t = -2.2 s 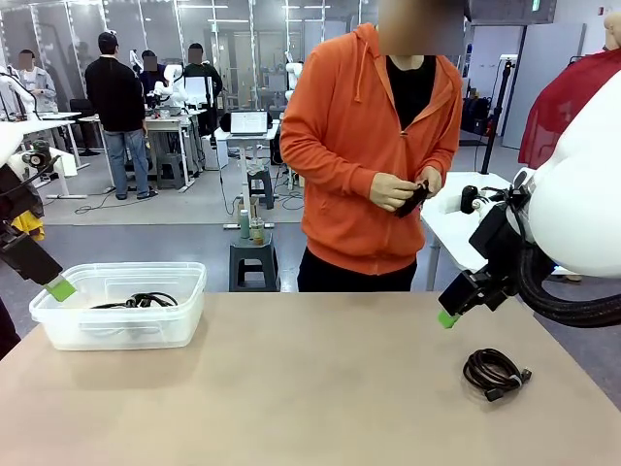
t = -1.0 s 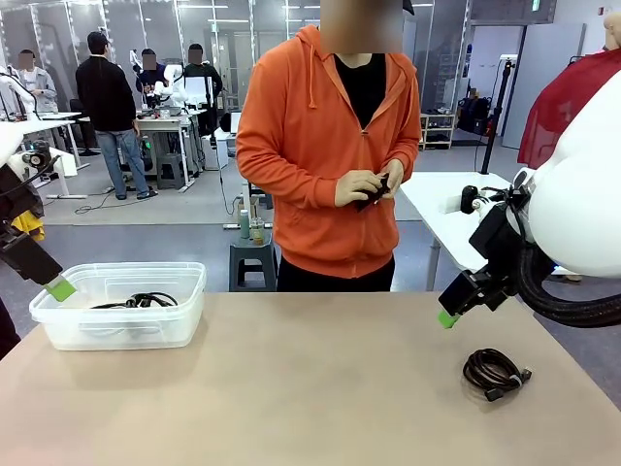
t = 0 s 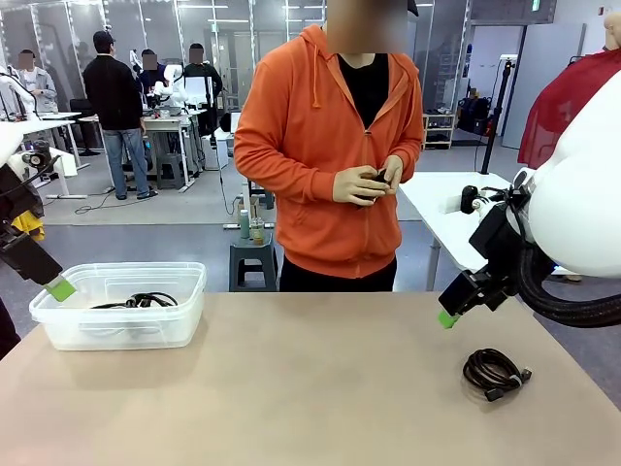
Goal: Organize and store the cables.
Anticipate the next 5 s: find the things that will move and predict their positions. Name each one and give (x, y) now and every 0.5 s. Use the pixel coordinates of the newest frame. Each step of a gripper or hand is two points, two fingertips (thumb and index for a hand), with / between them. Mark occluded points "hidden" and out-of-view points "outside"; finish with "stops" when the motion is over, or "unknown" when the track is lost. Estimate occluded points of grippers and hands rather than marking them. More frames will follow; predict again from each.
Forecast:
black cable loop with grey strap: (371, 185) (372, 181) (373, 176) (375, 171) (376, 169) (376, 171) (378, 172) (380, 174) stops
hand on the left: (377, 173)/(388, 186) (378, 164)/(386, 177) (378, 155)/(385, 165) (375, 145)/(383, 153) (373, 141)/(380, 149) (374, 143)/(381, 152) (376, 147)/(384, 158) (378, 151)/(388, 164) (380, 159)/(383, 167) stops
hand on the right: (382, 172)/(386, 182) (384, 165)/(385, 174) (384, 156)/(384, 166) (382, 147)/(382, 157) (379, 144)/(380, 152) (379, 144)/(379, 153) (379, 146)/(381, 155) (379, 148)/(382, 156) (381, 158)/(385, 166) stops
robot's right gripper: (487, 308)/(444, 321) (487, 308)/(444, 321) (487, 308)/(444, 321) (487, 308)/(444, 321) (487, 308)/(444, 321) (487, 308)/(444, 321) (487, 308)/(444, 321) (495, 308)/(451, 320) (549, 341)/(497, 337) (557, 348)/(502, 333) (558, 349)/(502, 334)

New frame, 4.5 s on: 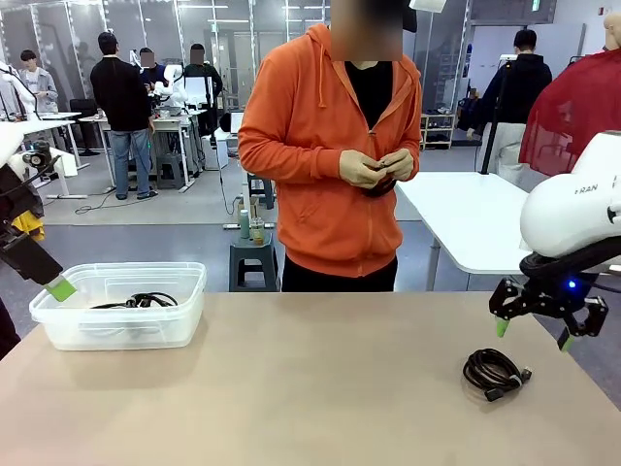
thick coil of black cable: (496, 375) (496, 375) (496, 375) (496, 375) (496, 375) (496, 375) (495, 371) (493, 366) (491, 338) (450, 317) (371, 320)
black cable loop with grey strap: (379, 178) (380, 178) (379, 176) (383, 176) (399, 178) (418, 190) (401, 205) (383, 217) (381, 227) (402, 258) (423, 301)
hand on the left: (379, 164)/(385, 172) (381, 163)/(387, 170) (385, 161)/(389, 168) (389, 162)/(394, 172) (401, 168)/(411, 178) (422, 187)/(423, 196) (408, 208)/(410, 219) (381, 225)/(386, 232) (376, 230)/(382, 236) (338, 260)/(341, 266) (268, 272)/(263, 280)
hand on the right: (380, 161)/(385, 169) (384, 161)/(387, 169) (386, 158)/(389, 168) (390, 160)/(396, 170) (407, 169)/(414, 178) (422, 183)/(431, 191) (408, 199)/(417, 211) (385, 207)/(395, 222) (377, 217)/(395, 229) (392, 249)/(410, 260) (411, 288)/(427, 301)
robot's right gripper: (557, 348)/(502, 333) (558, 349)/(502, 334) (556, 378)/(503, 361) (554, 390)/(503, 370) (551, 391)/(501, 369) (536, 393)/(506, 379) (527, 388)/(511, 380) (520, 384)/(512, 380) (520, 358)/(511, 355) (486, 324)/(477, 322) (391, 321)/(383, 321)

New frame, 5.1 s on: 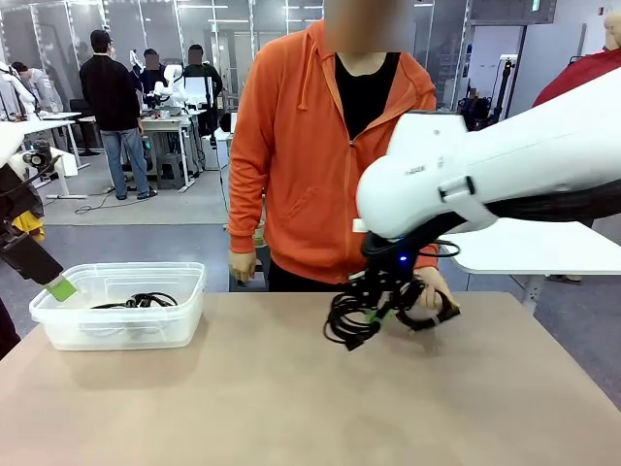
thick coil of black cable: (353, 321) (323, 347) (292, 372) (262, 397) stops
black cable loop with grey strap: (427, 310) (434, 322) (441, 335) (447, 348) stops
hand on the left: (252, 274)/(245, 282) (257, 276)/(251, 283) (263, 278)/(256, 284) (268, 280)/(262, 285) (281, 278)/(275, 284) (278, 270)/(274, 275) (281, 278)/(278, 283) (231, 280)/(227, 285) (218, 284)/(215, 290) (250, 283)/(245, 289) (258, 283)/(254, 289)
hand on the right: (415, 296)/(431, 309) (402, 290)/(411, 301) (389, 284)/(392, 293) (376, 278)/(373, 284) (387, 266)/(388, 274) (406, 270)/(409, 278) (386, 280)/(389, 286) (340, 282)/(343, 288) (326, 282)/(329, 288) (343, 283)/(347, 290) (353, 285)/(358, 291)
robot's left gripper: (64, 296)/(35, 274) (64, 296)/(35, 274) (64, 296)/(35, 274) (64, 296)/(35, 274) (64, 296)/(35, 274) (64, 296)/(35, 274) (64, 295)/(35, 274) (64, 295)/(35, 274) (91, 293)/(60, 274) (215, 319)/(177, 301) (271, 347)/(230, 328)
robot's right gripper: (376, 323)/(368, 323) (318, 353)/(310, 353) (290, 380)/(281, 381) (294, 379)/(265, 384) (314, 363)/(274, 369) (392, 336)/(347, 346) (499, 350)/(462, 369) (532, 340)/(500, 358) (523, 343)/(492, 364) stops

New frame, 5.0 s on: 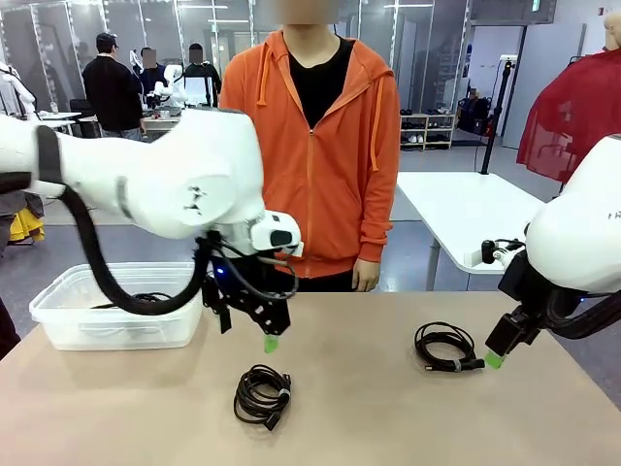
thick coil of black cable: (262, 397) (262, 397) (262, 397) (262, 397) (262, 397) (263, 397) (258, 378) (248, 347) (231, 310) (159, 266) (110, 250)
robot's left gripper: (271, 347)/(230, 328) (306, 352)/(259, 344) (312, 374)/(265, 367) (307, 389)/(261, 381) (308, 395)/(263, 388) (293, 397)/(280, 395) (296, 396)/(286, 394) (293, 385)/(286, 384) (263, 318)/(256, 316) (186, 276)/(179, 274) (140, 246)/(134, 246)

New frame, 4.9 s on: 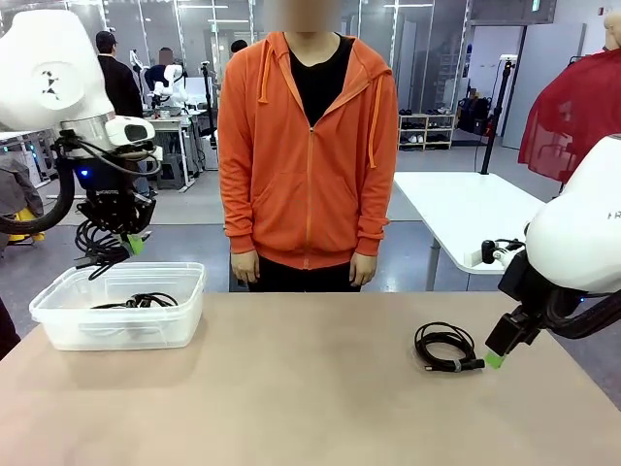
thick coil of black cable: (106, 247) (126, 264) (145, 281) (158, 292) (160, 295) stops
robot's left gripper: (137, 248)/(131, 248) (163, 255)/(157, 255) (176, 276)/(170, 276) (190, 287)/(168, 289) (196, 281)/(160, 284) (198, 281)/(160, 285) (197, 281)/(160, 285) (197, 281)/(160, 285) (197, 281)/(160, 285) (176, 241)/(136, 245) (149, 231)/(108, 231)
robot's right gripper: (523, 343)/(492, 363) (523, 343)/(492, 363) (523, 343)/(492, 363) (523, 343)/(492, 363) (523, 343)/(492, 363) (523, 343)/(492, 363) (523, 343)/(492, 363) (523, 343)/(492, 363) (523, 343)/(492, 363) (535, 327)/(504, 349) (523, 303)/(489, 320)

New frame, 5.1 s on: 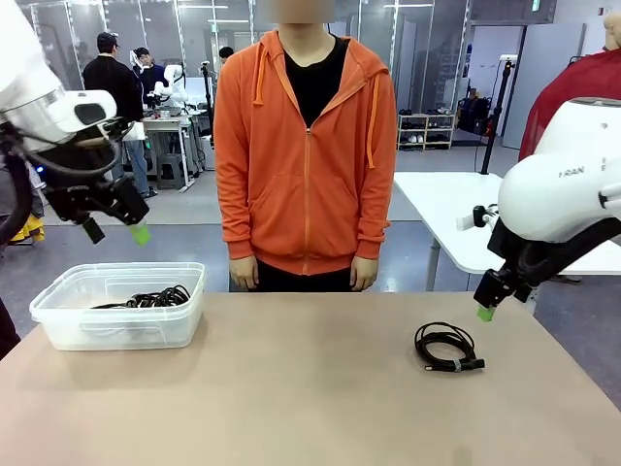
robot's left gripper: (144, 238)/(102, 236) (131, 261)/(90, 255) stops
robot's right gripper: (520, 302)/(486, 317) (513, 301)/(479, 315) (487, 287)/(474, 314) (450, 296)/(470, 328) (454, 301)/(474, 333) (453, 310)/(474, 341) (452, 340)/(472, 372) (451, 353)/(470, 384) (448, 357)/(465, 388) (447, 360)/(460, 383) (453, 365)/(456, 372)

